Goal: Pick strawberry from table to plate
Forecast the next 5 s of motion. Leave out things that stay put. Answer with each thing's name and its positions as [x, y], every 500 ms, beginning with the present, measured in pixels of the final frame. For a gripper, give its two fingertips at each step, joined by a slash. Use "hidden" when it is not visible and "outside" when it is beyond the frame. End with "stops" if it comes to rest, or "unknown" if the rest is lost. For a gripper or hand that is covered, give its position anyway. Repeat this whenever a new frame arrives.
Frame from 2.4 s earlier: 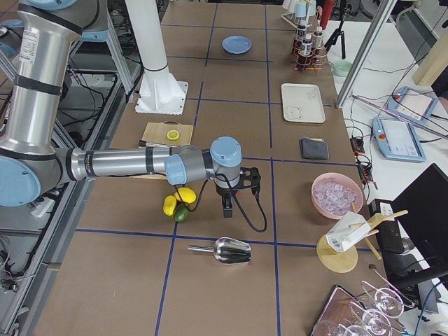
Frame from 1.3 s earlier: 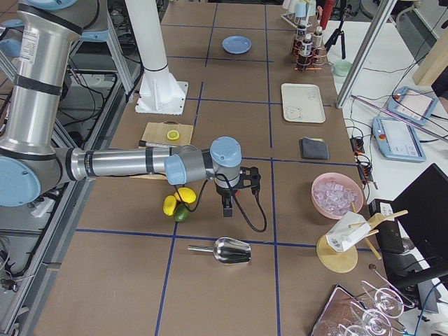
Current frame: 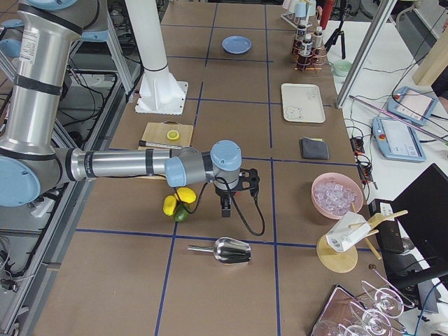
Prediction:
blue plate: [237, 45] [237, 45] [237, 45] [237, 47] [240, 54] [243, 61] [241, 73] [238, 87] [235, 98] stops
robot's left gripper: [247, 3]/[243, 7] [245, 24]/[241, 27] [242, 35]/[238, 39] [242, 39]/[238, 42] [240, 41]/[240, 41] [244, 46]/[244, 46] [233, 74]/[233, 74] [231, 88]/[231, 88] stops

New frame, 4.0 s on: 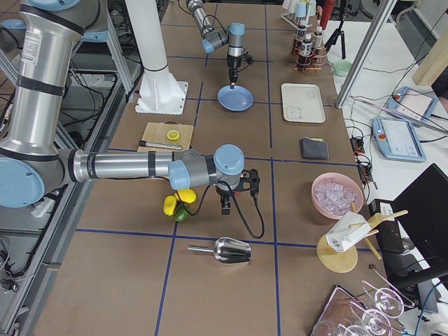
red strawberry: [236, 190] [236, 190] [236, 190] [236, 190] hidden hidden hidden hidden hidden [237, 102] [237, 94]
robot's left gripper: [231, 89]/[232, 90] [231, 88]/[232, 90] [231, 86]/[232, 88] [232, 85]/[233, 87] [232, 85]/[234, 86] [233, 85]/[234, 86] [233, 85]/[234, 86] [233, 84]/[234, 86] [235, 79]/[236, 81] [242, 65]/[243, 66] [247, 48]/[246, 50]
robot's right gripper: [225, 187]/[225, 209] [225, 185]/[226, 208] [227, 185]/[229, 206] [232, 183]/[232, 201] [238, 179]/[238, 197] [236, 182]/[236, 199] [235, 185]/[235, 199] [236, 182]/[235, 189] [242, 140]/[241, 145] [236, 99]/[234, 103] [237, 89]/[234, 93]

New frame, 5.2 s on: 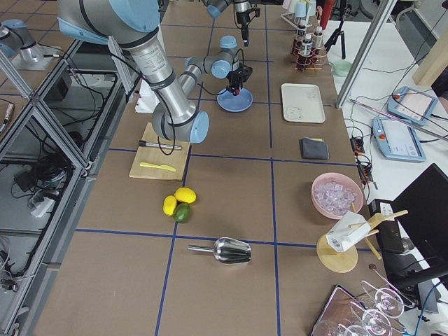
robot's left gripper: [247, 46]/[246, 48] [247, 45]/[247, 47] [247, 45]/[247, 47] [247, 45]/[247, 47] [247, 46]/[247, 47] [247, 46]/[247, 48] [247, 45]/[247, 47] [247, 43]/[246, 46] [252, 27]/[250, 30] [258, 5]/[255, 9] outside
robot's right gripper: [237, 92]/[235, 96] [237, 98]/[234, 101] [236, 99]/[233, 102] [235, 99]/[233, 103] [235, 99]/[233, 103] [236, 100]/[233, 103] [237, 96]/[231, 104] [237, 89]/[230, 100] [239, 105]/[235, 119] [245, 141]/[245, 157] [237, 172]/[239, 193]

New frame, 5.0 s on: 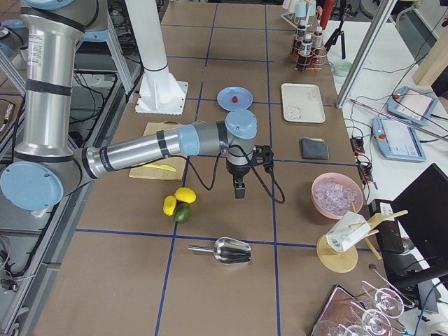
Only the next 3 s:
robot's right gripper: [236, 174]/[239, 195] [231, 181]/[232, 203] [227, 186]/[227, 209] stops

